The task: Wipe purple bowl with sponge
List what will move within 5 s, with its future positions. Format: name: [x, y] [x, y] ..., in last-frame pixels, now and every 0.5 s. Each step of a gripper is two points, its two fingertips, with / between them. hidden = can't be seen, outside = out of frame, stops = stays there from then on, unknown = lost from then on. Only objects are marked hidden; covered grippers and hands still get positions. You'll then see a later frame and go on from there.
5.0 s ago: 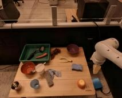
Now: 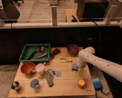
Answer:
blue sponge: [77, 67] [77, 67] [77, 67] [77, 67] [77, 67] [77, 67] [77, 67] [77, 63] [76, 58] [75, 53] [74, 48]
robot's right gripper: [79, 74]/[75, 62] [78, 72]/[75, 62] [77, 68]/[75, 62] [78, 72]/[75, 61] [79, 70]/[77, 59] [80, 70]/[79, 59] [79, 69]/[79, 63] [79, 68]/[79, 63] [80, 62]/[79, 57] [77, 53]/[76, 48] [76, 48]/[76, 44]

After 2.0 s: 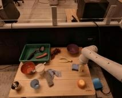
blue sponge: [77, 67] [77, 67] [77, 67] [77, 63] [76, 58] [75, 53] [74, 48] [74, 48] [74, 48] [74, 49] [73, 50]
robot's right gripper: [79, 70]/[77, 59] [80, 70]/[79, 59] [79, 69]/[79, 63] [79, 68]/[79, 63] [80, 62]/[79, 57] [77, 53]/[76, 48] [76, 48]/[76, 44] [77, 49]/[77, 45] [76, 51]/[77, 45] [75, 50]/[75, 46] [75, 48]/[75, 48]

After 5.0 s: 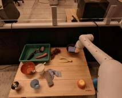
blue sponge: [73, 50] [72, 49] [73, 49] [73, 48] [71, 50] [72, 50] [73, 48] [70, 48] [69, 50] [71, 49] [72, 47]
purple bowl: [72, 49] [73, 49] [73, 49] [73, 49] [71, 49] [71, 50] [71, 50] [70, 49] [69, 49] [69, 49] [70, 50]
robot's right gripper: [75, 48]/[75, 48] [74, 48]/[74, 47] [75, 47]/[75, 47] [75, 47]/[75, 47] [72, 48]/[72, 48] [73, 48]/[73, 48] [74, 47]/[74, 47] [71, 47]/[71, 46] [71, 48]/[70, 48] [72, 48]/[72, 47] [73, 46]/[73, 46]

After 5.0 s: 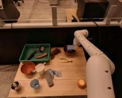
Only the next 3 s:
blue sponge: [72, 47] [69, 47] [66, 48] [67, 49] [70, 49] [69, 47] [66, 47]
purple bowl: [70, 50] [70, 49] [67, 49] stops
robot's right gripper: [73, 46]/[73, 46] [71, 45]/[70, 45] [68, 47]/[67, 46] [69, 47]/[69, 47] [72, 47]/[72, 47] [71, 46]/[71, 45] [67, 45]/[67, 45]

